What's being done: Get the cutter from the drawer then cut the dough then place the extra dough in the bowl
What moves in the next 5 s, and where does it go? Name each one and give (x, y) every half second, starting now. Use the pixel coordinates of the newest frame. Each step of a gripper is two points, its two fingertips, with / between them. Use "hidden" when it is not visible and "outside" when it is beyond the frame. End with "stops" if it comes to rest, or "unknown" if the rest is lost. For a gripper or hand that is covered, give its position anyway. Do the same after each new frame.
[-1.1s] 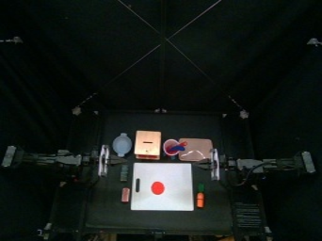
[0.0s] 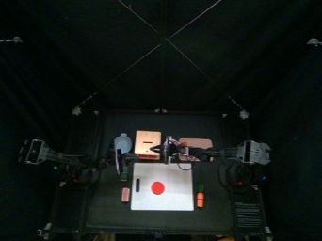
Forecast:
wooden drawer with red front: (147, 149) (147, 149) (147, 149) (147, 149) (147, 149) (147, 149) (147, 149) (147, 150) (147, 152) (147, 155) (147, 156)
left gripper: (139, 159)/(139, 161) (146, 161)/(146, 163) (148, 158)/(149, 159) (145, 156)/(148, 160) (146, 156)/(149, 160) (146, 156)/(150, 159) (147, 156)/(150, 159) (148, 158)/(149, 159) (148, 161)/(149, 162) (148, 164)/(149, 165) (148, 166)/(149, 168)
right gripper: (149, 148)/(149, 149) (140, 141)/(140, 142) stops

